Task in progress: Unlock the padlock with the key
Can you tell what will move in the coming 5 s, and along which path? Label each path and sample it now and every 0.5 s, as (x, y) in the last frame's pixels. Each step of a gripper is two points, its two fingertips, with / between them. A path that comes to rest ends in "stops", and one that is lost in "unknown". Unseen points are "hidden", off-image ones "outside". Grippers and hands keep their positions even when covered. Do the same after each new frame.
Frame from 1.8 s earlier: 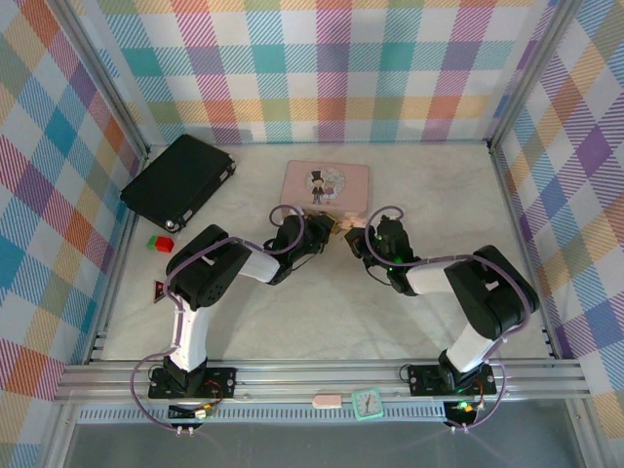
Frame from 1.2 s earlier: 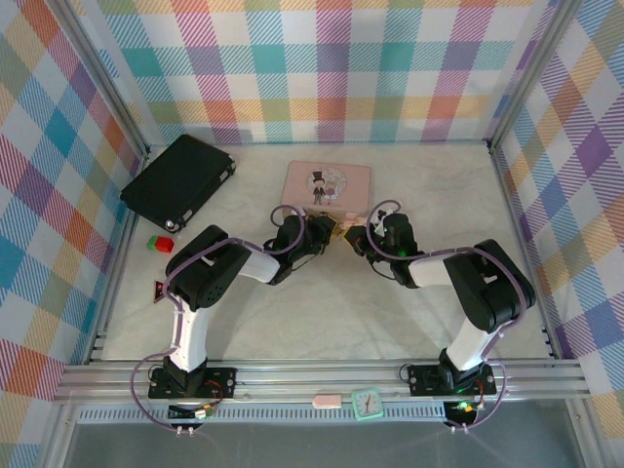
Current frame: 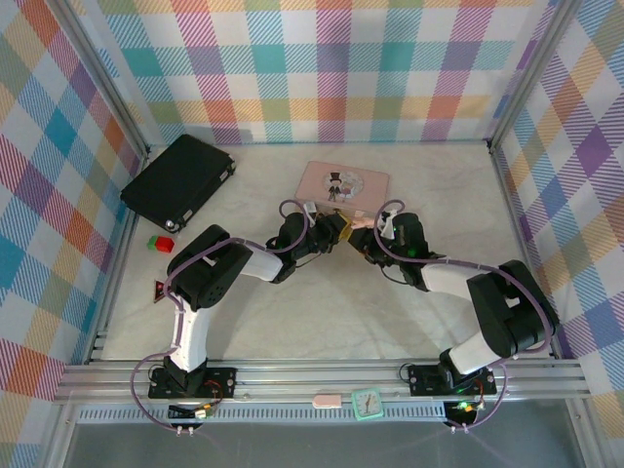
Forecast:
brass padlock: (344, 223) (344, 223) (344, 222) (345, 218) (345, 218) (345, 218) (345, 218) (339, 212) (343, 203) (344, 206) (344, 218)
small key: (351, 234) (351, 234) (351, 233) (352, 229) (352, 229) (353, 229) (352, 229) (346, 221) (350, 213) (351, 217) (352, 228)
robot's left gripper: (349, 223)/(349, 221) (349, 223)/(349, 221) (348, 223)/(349, 221) (349, 217)/(349, 215) (350, 217)/(350, 215) (349, 217)/(350, 215) (347, 217)/(348, 215) (343, 208)/(343, 207) (348, 196)/(349, 195) (344, 202)/(345, 200) (350, 215)/(351, 213)
robot's right gripper: (347, 238)/(352, 243) (348, 234)/(351, 239) (350, 235)/(352, 237) (351, 228)/(352, 230) (356, 227)/(358, 233) (354, 229)/(354, 230) (351, 229)/(351, 229) (346, 221)/(346, 221) (353, 210)/(353, 210) (351, 211)/(349, 217) (355, 221)/(356, 232)

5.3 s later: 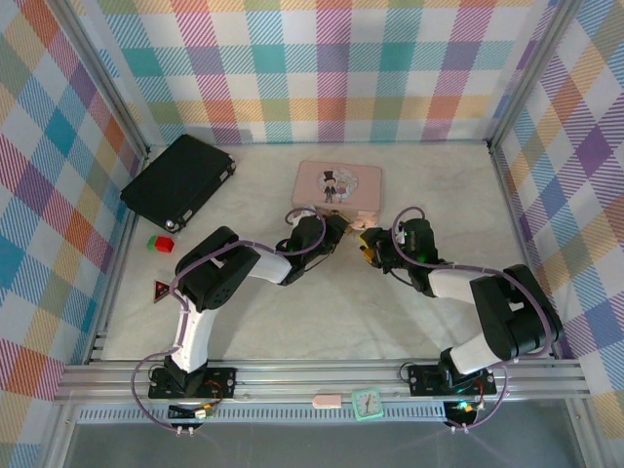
robot's left gripper: (346, 222)/(346, 220) (345, 225)/(345, 223) (343, 228)/(344, 226) (341, 228)/(342, 226) (342, 226)/(343, 224) (340, 227)/(341, 225) (346, 233)/(348, 227) (345, 234)/(348, 226) (344, 232)/(345, 229) (342, 227)/(342, 225) (336, 235)/(340, 222)
robot's right gripper: (358, 237)/(361, 247) (353, 239)/(355, 245) (351, 236)/(352, 241) (350, 233)/(351, 241) (351, 240)/(351, 245) (349, 238)/(349, 238) (348, 236)/(348, 236) (347, 237)/(347, 237) (347, 238)/(347, 238) (343, 233)/(343, 233) (337, 239)/(337, 239)

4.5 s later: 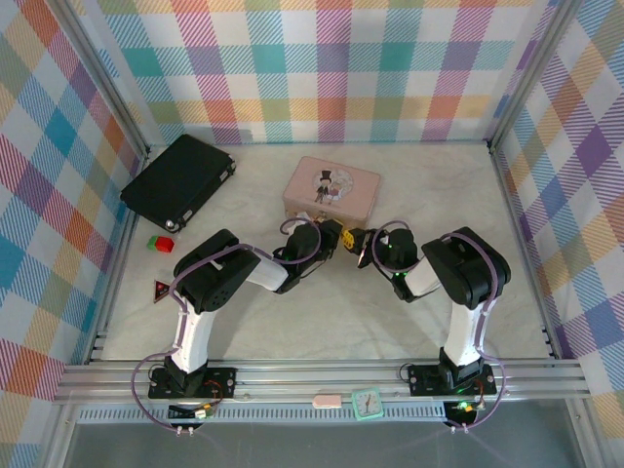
brass padlock: (336, 227) (334, 232) (332, 238) (334, 240) (336, 241) (339, 240) (342, 235) stops
small key: (344, 235) (342, 242) (340, 249) (340, 251) (342, 252) (345, 250) (351, 243) stops
robot's left gripper: (342, 227)/(342, 225) (337, 235)/(340, 222) (314, 233)/(320, 220) (327, 240)/(334, 229) (331, 240)/(337, 231) (332, 240)/(337, 234) (337, 233)/(338, 233) stops
robot's right gripper: (343, 233)/(343, 233) (337, 239)/(337, 239) (342, 251)/(342, 251) (343, 254)/(343, 254) (344, 255)/(344, 255) (349, 254)/(349, 255) (363, 247)/(367, 253) (351, 243)/(356, 251) (350, 235)/(352, 242) (353, 236)/(354, 241) (353, 237)/(353, 237)

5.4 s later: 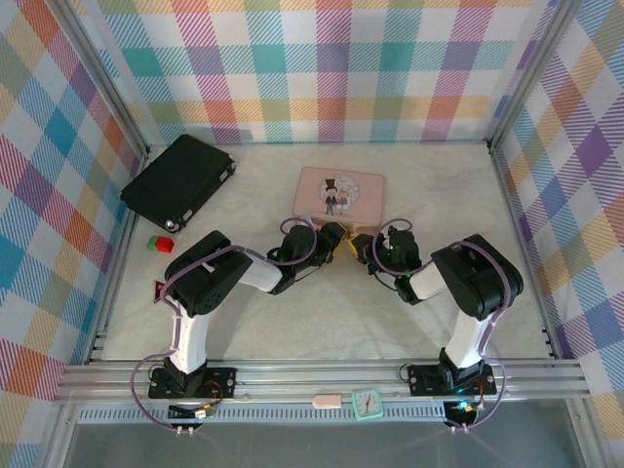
pink tin box: (338, 202) (338, 203) (338, 205) (339, 203) (339, 201) (339, 200) (339, 198) (339, 196) (341, 193) (345, 188) (348, 183)
brass padlock: (342, 232) (342, 234) (338, 239) hidden hidden hidden hidden hidden hidden hidden (326, 210)
robot's left gripper: (341, 242)/(346, 230) (341, 243)/(346, 231) (312, 240)/(319, 228) (301, 233)/(309, 222) (286, 195)/(296, 185) (283, 204)/(292, 194) (285, 207)/(292, 196) (281, 206)/(288, 194) (286, 196)/(291, 185) (293, 207)/(297, 196) (311, 219)/(315, 210)
robot's right gripper: (350, 240)/(350, 240) (350, 244)/(350, 244) (346, 244)/(346, 244) (348, 233)/(355, 241) (335, 249)/(353, 254) (340, 245)/(357, 249) (341, 243)/(357, 247) (338, 237)/(352, 239) (336, 226)/(345, 226) (328, 224)/(333, 223) (332, 215)/(334, 215)

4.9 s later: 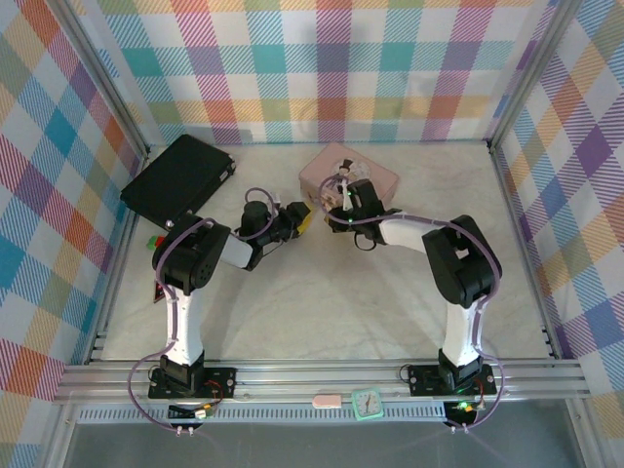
brass padlock: (327, 210) (325, 211) (325, 211) (326, 211) (327, 211) (325, 211) (320, 207) (315, 204) (315, 214) (332, 263) (330, 282)
small key: hidden hidden (330, 221) (331, 220) (331, 219) (330, 219) (325, 216) (320, 212) (319, 224) (331, 279) (330, 297)
robot's left gripper: (310, 218)/(313, 209) (314, 210)/(318, 202) (321, 217)/(325, 208) (326, 212)/(327, 207) (327, 213)/(327, 210) (324, 213)/(324, 212) (319, 210)/(319, 209) (310, 203)/(310, 202) (313, 210)/(313, 209) (330, 273)/(331, 273) (330, 290)/(331, 290)
robot's right gripper: (331, 218)/(334, 217) (331, 215)/(333, 215) (331, 213)/(332, 213) (331, 210)/(331, 210) (334, 211)/(343, 216) (363, 196)/(386, 211) (363, 199)/(384, 214) (365, 198)/(384, 214) (376, 195)/(404, 205) (412, 235)/(445, 237) (418, 224)/(450, 227)

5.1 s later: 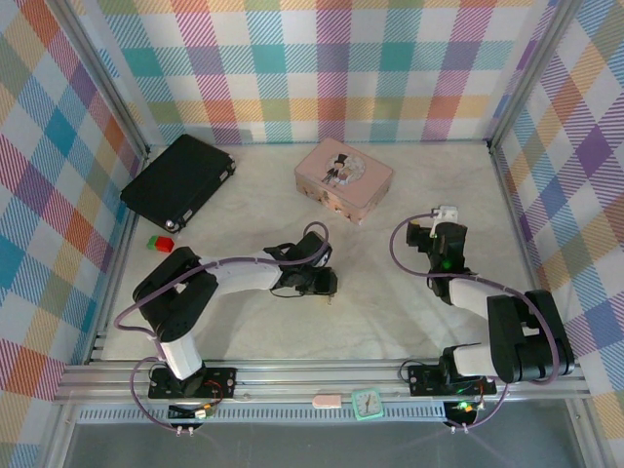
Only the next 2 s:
robot's left gripper: (328, 288)/(334, 288) (297, 261)/(323, 263) (199, 219)/(230, 215) (186, 242)/(214, 237) (194, 235)/(227, 230)

